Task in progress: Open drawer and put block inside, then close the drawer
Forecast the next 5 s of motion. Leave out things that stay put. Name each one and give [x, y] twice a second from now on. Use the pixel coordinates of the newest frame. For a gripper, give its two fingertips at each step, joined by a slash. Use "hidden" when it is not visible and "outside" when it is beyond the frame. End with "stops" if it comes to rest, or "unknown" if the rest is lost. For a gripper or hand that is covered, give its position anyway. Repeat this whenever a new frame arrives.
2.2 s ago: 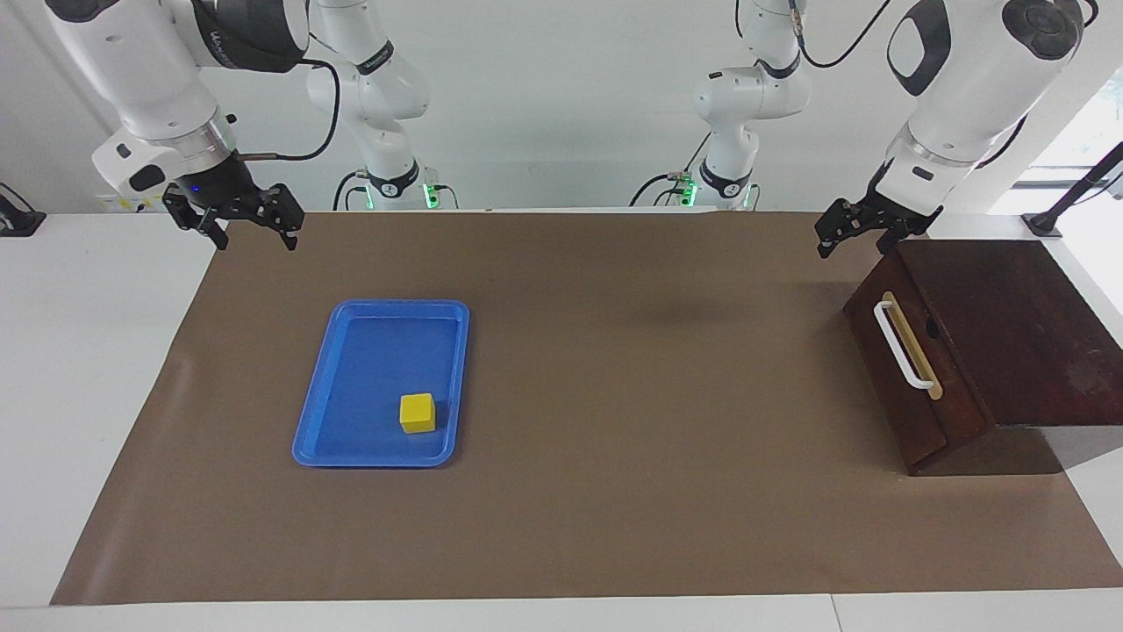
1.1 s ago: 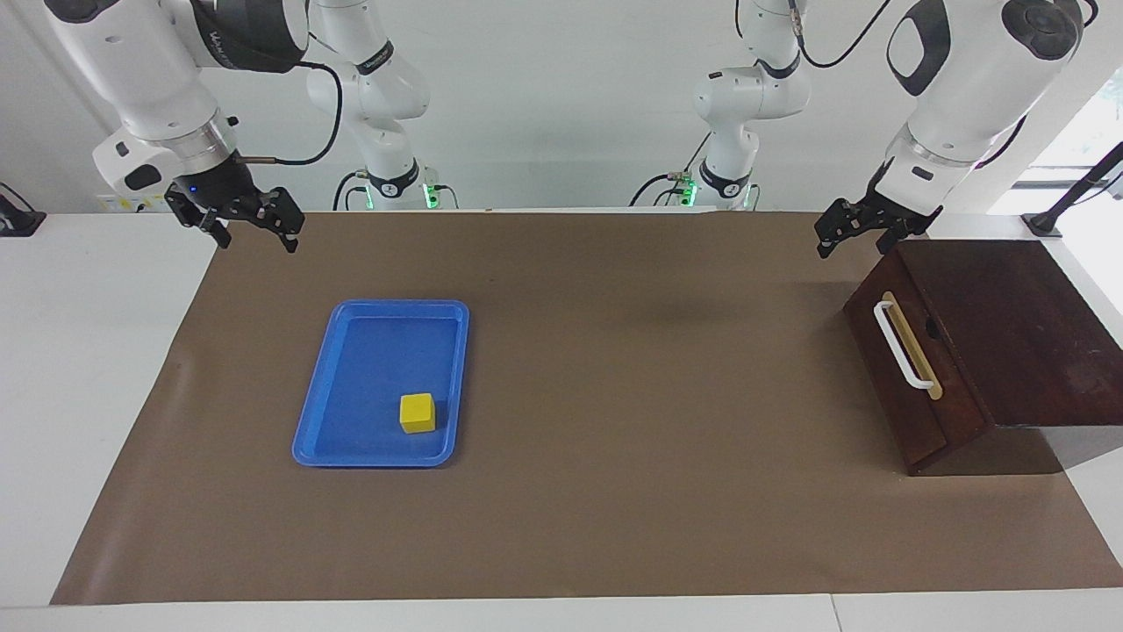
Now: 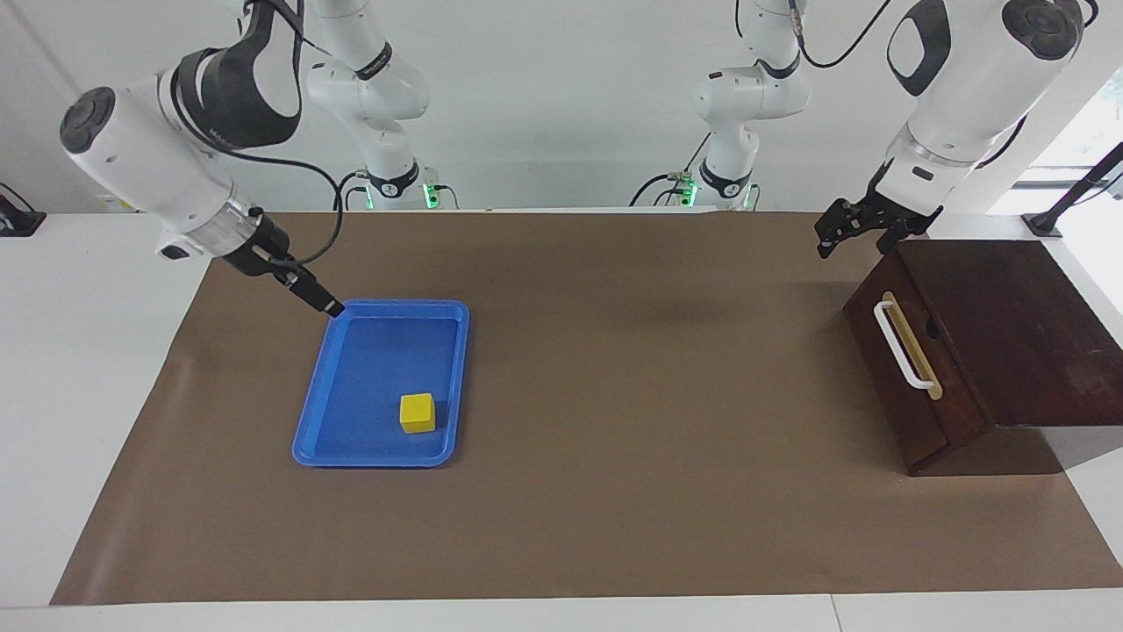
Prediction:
yellow block: [418, 413] [418, 413] [418, 413] [418, 413] [418, 413] [418, 413] [418, 413] [427, 410] [473, 387] [539, 350] [541, 344]
robot's left gripper: [826, 254]/[881, 249] [826, 254]/[881, 249] [826, 254]/[881, 249] [826, 254]/[881, 249] [826, 254]/[881, 249] [826, 254]/[881, 249] [823, 254]/[878, 249] [835, 264]/[892, 257] [848, 335]/[910, 327] [852, 352]/[911, 347] [847, 354]/[903, 352]
robot's right gripper: [340, 323]/[347, 361] [376, 353]/[375, 398] [389, 370]/[391, 417] [394, 393]/[393, 441] [405, 390]/[405, 438] [409, 388]/[410, 435] [414, 391]/[415, 426] [420, 398]/[420, 425] [464, 373]/[464, 403] [540, 327]/[544, 358] [535, 323]/[538, 353]

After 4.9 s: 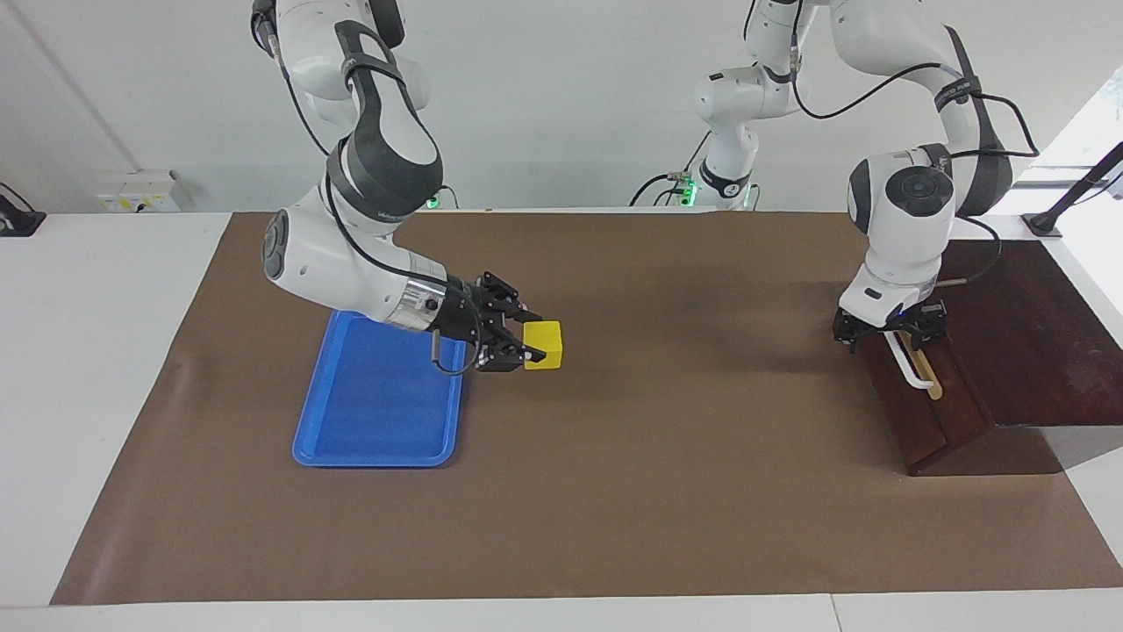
yellow block: [542, 344] [536, 344] [534, 345] [536, 344] [542, 341] [568, 334] [567, 332] [568, 330] [593, 329] [701, 325] [815, 323]
wooden drawer with white handle: [990, 355] [941, 354] [874, 354] stops
robot's left gripper: [848, 354]/[906, 351] [762, 359]/[816, 355] [730, 348]/[783, 343] [713, 328]/[760, 308] [630, 327]/[646, 286] [614, 363]/[607, 314] [578, 353]/[575, 307] [579, 352]/[573, 325] [582, 353]/[575, 325] [731, 343]/[721, 314] [880, 352]/[872, 324]
robot's right gripper: [536, 323]/[539, 353] [533, 323]/[536, 354] [530, 325]/[533, 356] [530, 325]/[532, 356] [537, 321]/[540, 352] [564, 313]/[568, 343] [563, 312]/[568, 342] [565, 309]/[570, 339] [562, 309]/[567, 343] [535, 303]/[538, 355] [388, 315]/[415, 348]

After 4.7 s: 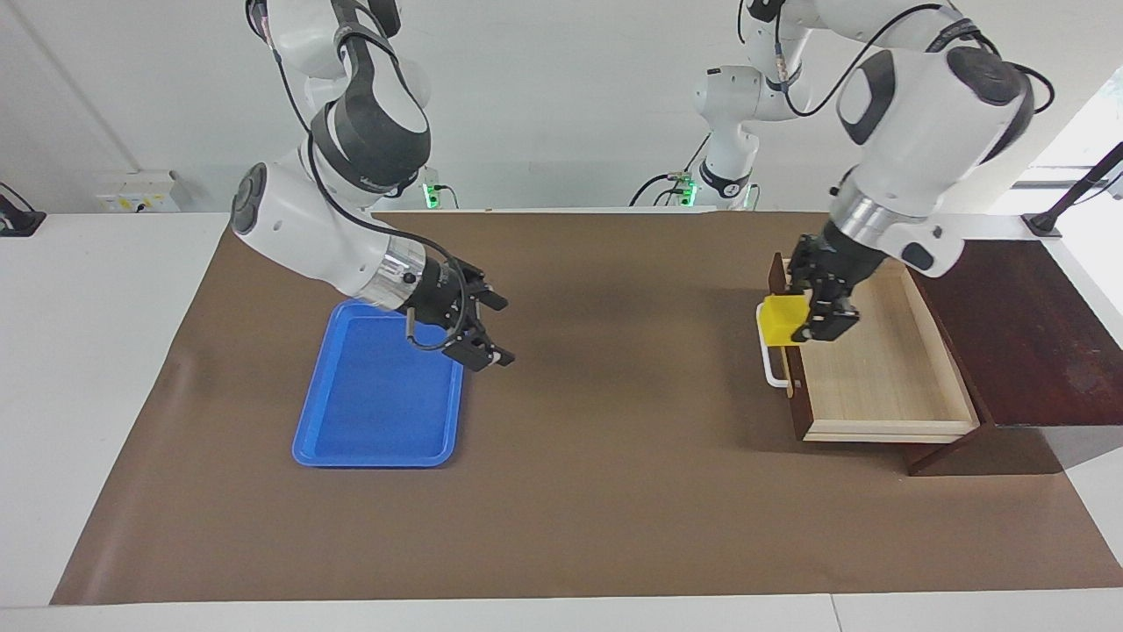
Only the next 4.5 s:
yellow block: [784, 320] [828, 324] [844, 336] [842, 342] [842, 342] [881, 341] hidden hidden hidden hidden
wooden drawer with white handle: [867, 355] [867, 355] [867, 355] [867, 355] [867, 355] [909, 355] [970, 355] [991, 355] stops
robot's left gripper: [811, 342]/[799, 313] [864, 352]/[858, 326] [867, 352]/[862, 321] [829, 344]/[821, 299] [783, 362]/[778, 318] [817, 362]/[812, 318] [936, 366]/[921, 321] [926, 362]/[918, 317] [865, 270]/[904, 241] [820, 267]/[872, 254]
robot's right gripper: [497, 309]/[505, 358] [344, 315]/[381, 339] [236, 285]/[299, 287] [217, 223]/[282, 222] [215, 244]/[279, 243] stops

